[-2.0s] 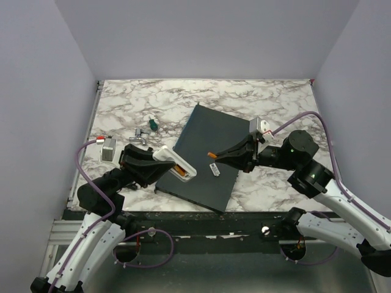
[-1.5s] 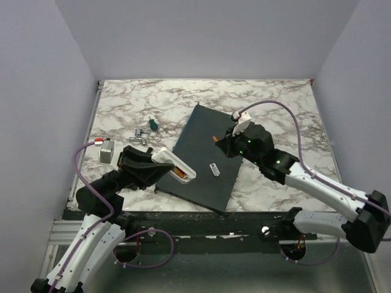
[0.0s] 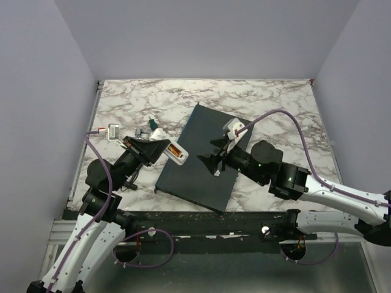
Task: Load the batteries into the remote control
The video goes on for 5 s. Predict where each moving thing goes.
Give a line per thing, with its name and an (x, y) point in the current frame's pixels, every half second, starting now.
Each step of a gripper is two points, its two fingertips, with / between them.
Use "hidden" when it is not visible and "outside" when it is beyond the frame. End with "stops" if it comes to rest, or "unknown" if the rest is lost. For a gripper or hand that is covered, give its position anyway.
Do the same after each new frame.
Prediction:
white remote control: (169, 146) (168, 148) (166, 149) (166, 149) (165, 150) (165, 151) (166, 154) (166, 155) (166, 155) (167, 155) (170, 155)
orange battery: hidden hidden (222, 159) hidden hidden hidden hidden (222, 159) hidden hidden (220, 151)
robot's left gripper: (167, 139)/(168, 139) (165, 140)/(166, 140) (165, 142)/(166, 142) (164, 142)/(165, 143) (164, 143)/(165, 144) (164, 143)/(165, 144) (163, 147)/(165, 147) (164, 147)/(165, 148) stops
robot's right gripper: (198, 152)/(210, 140) (178, 172)/(186, 153) (169, 174)/(175, 155) (163, 171)/(169, 153) (165, 162)/(168, 154) (163, 166)/(168, 151) (202, 133)/(214, 123) (220, 156)/(231, 152) (222, 159)/(228, 157) (223, 159)/(225, 158) (223, 152)/(224, 151)

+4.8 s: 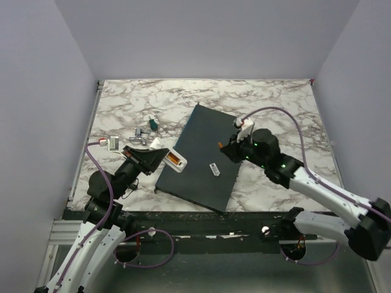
white remote control: (168, 155) (171, 156) (173, 159) (174, 162) (175, 154) stops
orange battery: (221, 146) (220, 156) (220, 164) (218, 163) (202, 153) (187, 147) (181, 148) (179, 149) (179, 151) stops
robot's left gripper: (166, 147)/(167, 148) (169, 147)/(170, 148) (172, 152)/(173, 155) (172, 156)/(172, 160) (174, 141)/(175, 141) stops
robot's right gripper: (221, 149)/(222, 148) (222, 157)/(222, 156) (222, 167)/(222, 165) (223, 163)/(223, 161) (205, 156)/(205, 154) (187, 149)/(187, 148) (180, 150)/(180, 149) (179, 150)/(180, 149) (179, 152)/(180, 150) (178, 154)/(181, 151) (180, 154)/(185, 145)

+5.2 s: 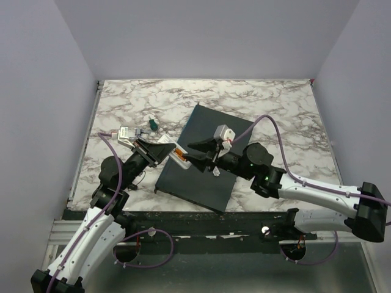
white remote control: (175, 152) (184, 160) (192, 168) (194, 170) stops
orange battery: (181, 154) (190, 163) (197, 172) (198, 174) stops
robot's left gripper: (174, 144)/(175, 144) (186, 153)/(187, 153) (194, 159)/(195, 160) (196, 162)/(197, 162) stops
robot's right gripper: (183, 155)/(187, 146) (198, 176)/(198, 167) (199, 179)/(199, 171) (199, 179)/(198, 171) (197, 178)/(197, 170) (198, 178)/(197, 171) (197, 178)/(197, 170) (198, 177)/(197, 171) (199, 182)/(198, 176) (199, 186)/(198, 180) (200, 185)/(199, 179)

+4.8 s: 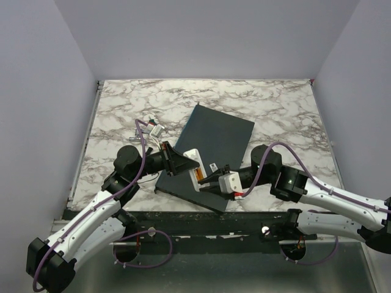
white remote control: (195, 170) (196, 170) (197, 169) (197, 170) (197, 170) (197, 172) (196, 173) (196, 173) (195, 171) (195, 169) (187, 164)
orange battery: (200, 174) (200, 175) (200, 175) (200, 175) (201, 175) (201, 177) (200, 179) (200, 178) (199, 176) (199, 173) (191, 167)
robot's left gripper: (198, 162)/(199, 163) (198, 163)/(199, 163) (199, 162)/(200, 162) (199, 162)/(200, 162) (199, 162)/(200, 163) (199, 163)/(200, 164) (198, 164)/(199, 165) (198, 166)/(199, 167) (198, 164)/(199, 165) (198, 160)/(198, 161) (187, 156)/(188, 156)
robot's right gripper: (199, 190)/(198, 184) (198, 177)/(198, 170) (198, 175)/(197, 168) (199, 174)/(198, 168) (199, 174)/(199, 169) (199, 177)/(198, 172) (198, 179)/(197, 174) (198, 179)/(197, 175) (198, 178)/(198, 177) (202, 181)/(202, 177) (205, 159)/(216, 151)

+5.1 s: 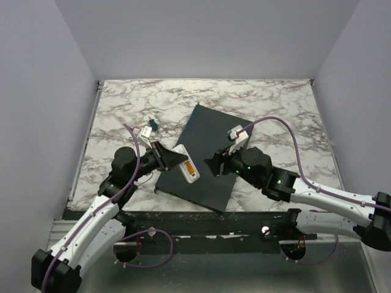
small white battery cover: hidden hidden hidden hidden (214, 169) (216, 149) (203, 151) (192, 159) (188, 158) stops
robot's left gripper: (186, 156)/(187, 156) (183, 154)/(185, 154) (183, 155)/(185, 155) (183, 155)/(185, 155) (184, 155)/(185, 155) (183, 151)/(185, 150) (183, 152)/(184, 151) stops
robot's right gripper: (205, 159)/(217, 152) (210, 174)/(225, 168) (212, 175)/(224, 170) (212, 173)/(221, 169) (214, 172)/(218, 169) (216, 154)/(221, 151) (203, 155)/(207, 152) (194, 164)/(198, 161) (191, 164)/(195, 160) stops

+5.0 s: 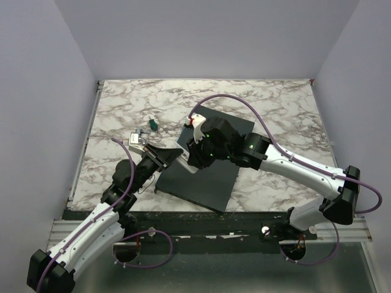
small white battery cover: (186, 157) (186, 157) (187, 157) (187, 157) (187, 159) (191, 161) stops
robot's right gripper: (189, 162)/(192, 159) (189, 163)/(192, 159) (189, 162)/(193, 158) (188, 162)/(193, 157) (185, 162)/(193, 155) (181, 159)/(193, 147) (200, 154)/(202, 152) (200, 163)/(202, 161) (198, 160)/(201, 156) (196, 161)/(200, 156) (194, 162)/(200, 156)

